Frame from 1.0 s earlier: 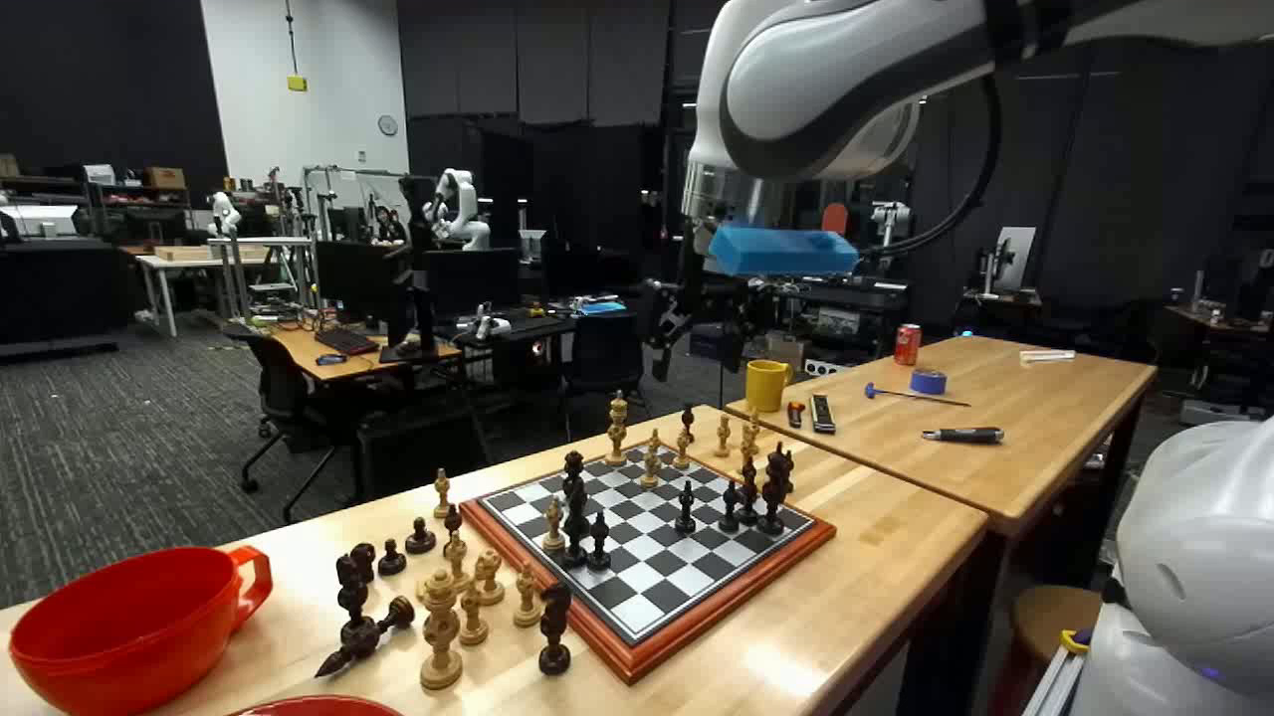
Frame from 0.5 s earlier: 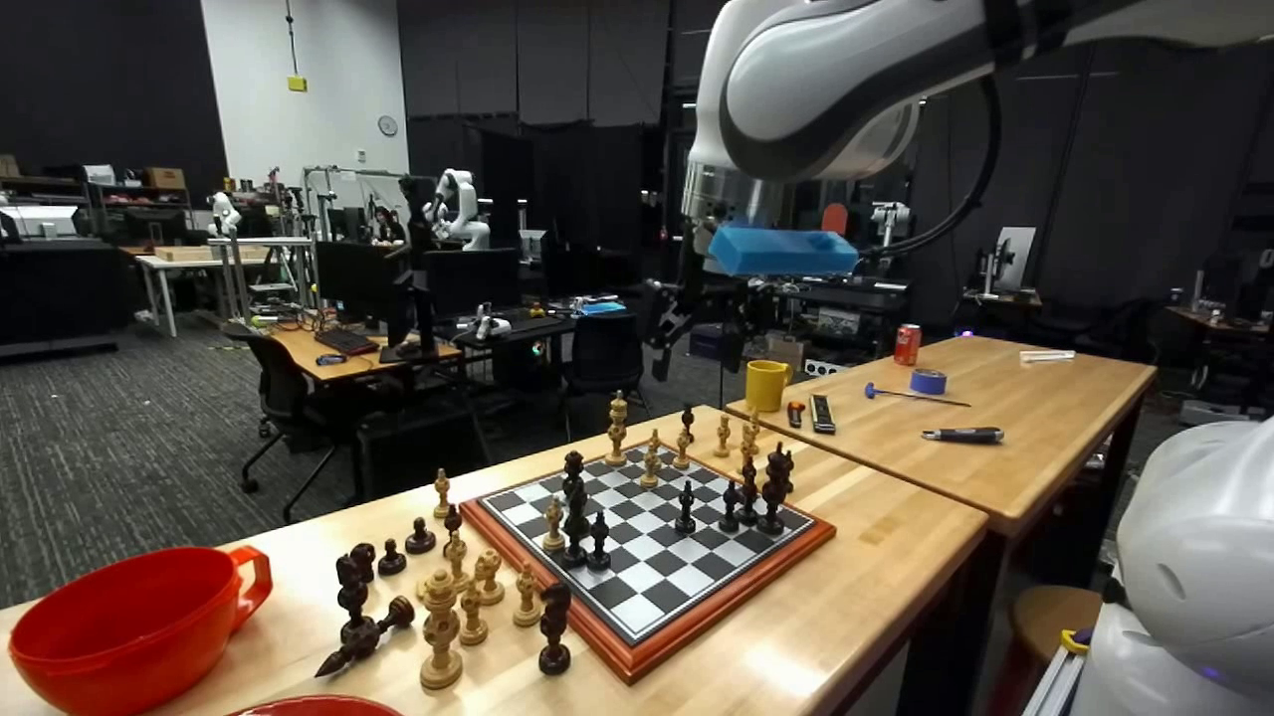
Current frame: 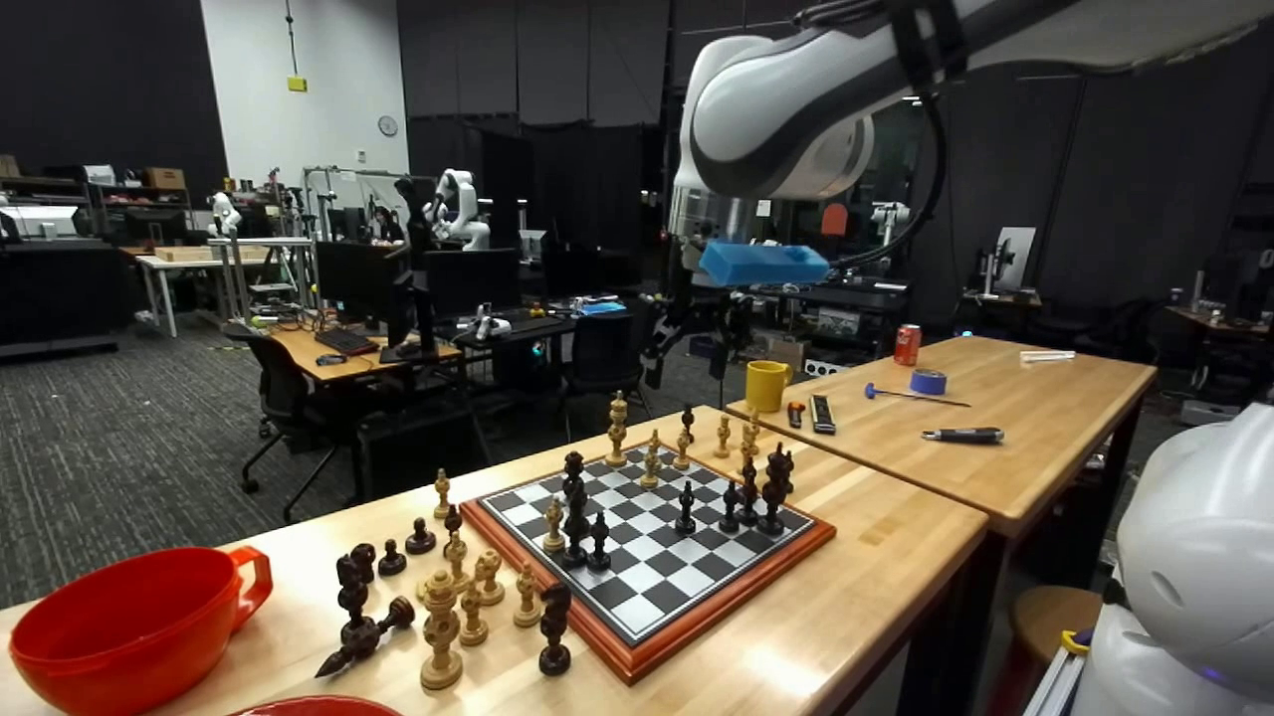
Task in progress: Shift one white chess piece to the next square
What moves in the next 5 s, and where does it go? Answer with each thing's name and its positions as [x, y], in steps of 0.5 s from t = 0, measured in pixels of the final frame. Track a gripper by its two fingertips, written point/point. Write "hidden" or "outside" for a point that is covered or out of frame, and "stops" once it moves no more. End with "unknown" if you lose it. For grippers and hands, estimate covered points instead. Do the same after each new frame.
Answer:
black robot gripper: [651, 388]/[719, 378] [633, 398]/[692, 391] [626, 417]/[681, 407] [629, 436]/[683, 424] [630, 449]/[683, 437] [634, 461]/[680, 450] [644, 465]/[665, 461] [644, 465]/[659, 463] [639, 465]/[665, 459] [627, 464]/[671, 455] [634, 465]/[662, 460]

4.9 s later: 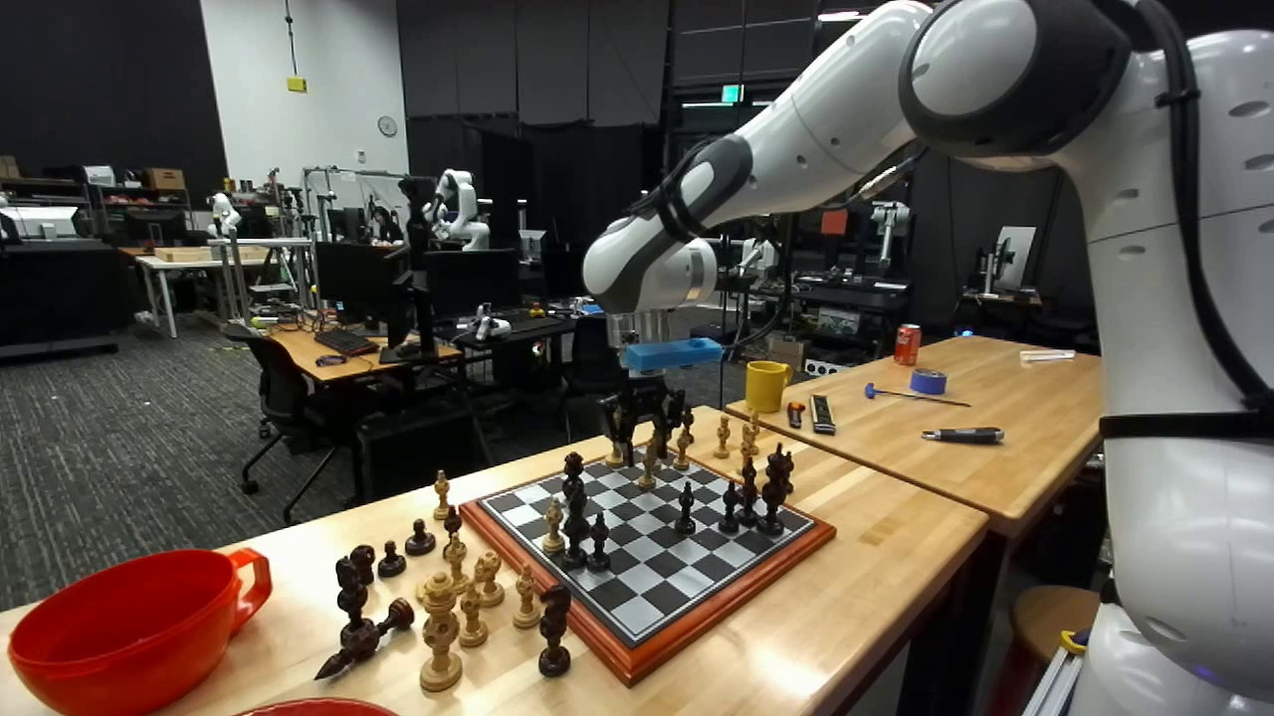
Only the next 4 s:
black robot gripper: [629, 465]/[663, 459] [646, 464]/[659, 461] [652, 459]/[664, 456] [659, 458]/[671, 454] [664, 464]/[677, 460] [658, 470]/[675, 465] [654, 467]/[681, 460] [650, 431]/[693, 424] [649, 392]/[705, 386]

